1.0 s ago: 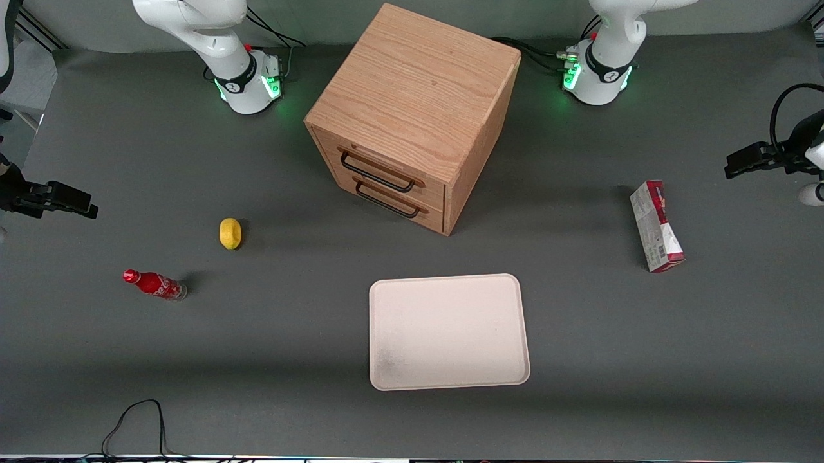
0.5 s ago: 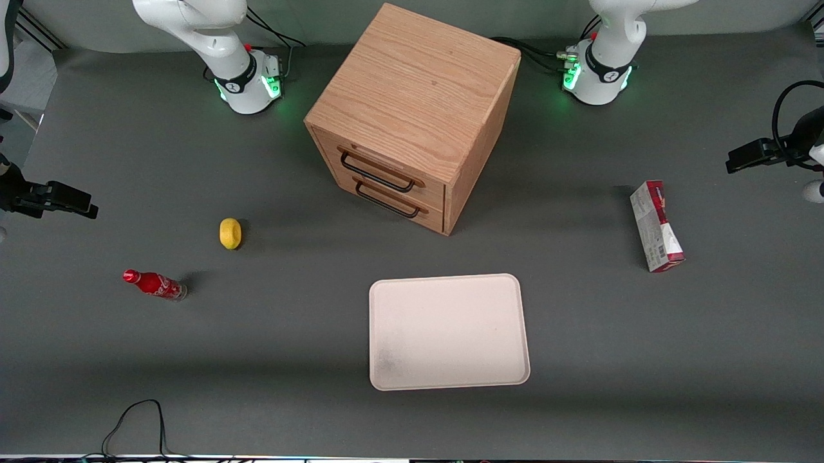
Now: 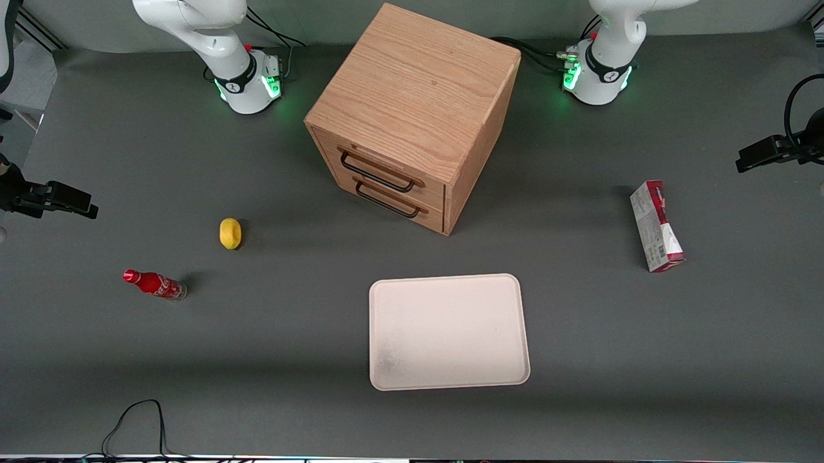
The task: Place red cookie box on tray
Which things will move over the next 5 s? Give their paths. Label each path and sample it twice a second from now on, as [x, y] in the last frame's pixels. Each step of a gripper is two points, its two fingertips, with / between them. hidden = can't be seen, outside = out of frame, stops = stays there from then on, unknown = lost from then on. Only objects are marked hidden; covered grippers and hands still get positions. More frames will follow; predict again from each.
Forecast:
red and white cookie box: [657, 226] [657, 226] [657, 226] [657, 226] [657, 226] [657, 226] [658, 226] [660, 226] [687, 209] [751, 168] [707, 184]
gripper: [739, 167]/[795, 159] [753, 167]/[806, 157] [748, 172]/[799, 163] [695, 174]/[741, 169] [673, 196]/[715, 195] [647, 223]/[682, 223] [647, 226]/[678, 226] [660, 227]/[663, 227] [677, 217]/[678, 217] [760, 163]/[761, 163] [717, 185]/[719, 185]

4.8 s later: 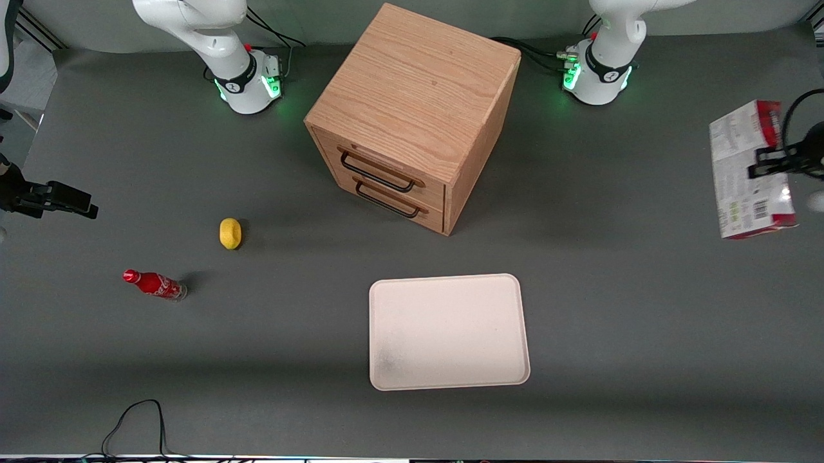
red and white cookie box: [753, 168] [617, 213] [569, 258] [526, 303] [512, 319] [509, 323] stops
gripper: [754, 172]/[755, 172] [613, 218]/[615, 218] [532, 284]/[533, 284] [520, 315]/[521, 315] [508, 317]/[509, 317] [510, 327]/[511, 326] [501, 330]/[520, 326] [500, 327]/[537, 320] [525, 290]/[569, 283] [633, 222]/[683, 216] [708, 152]/[760, 142]

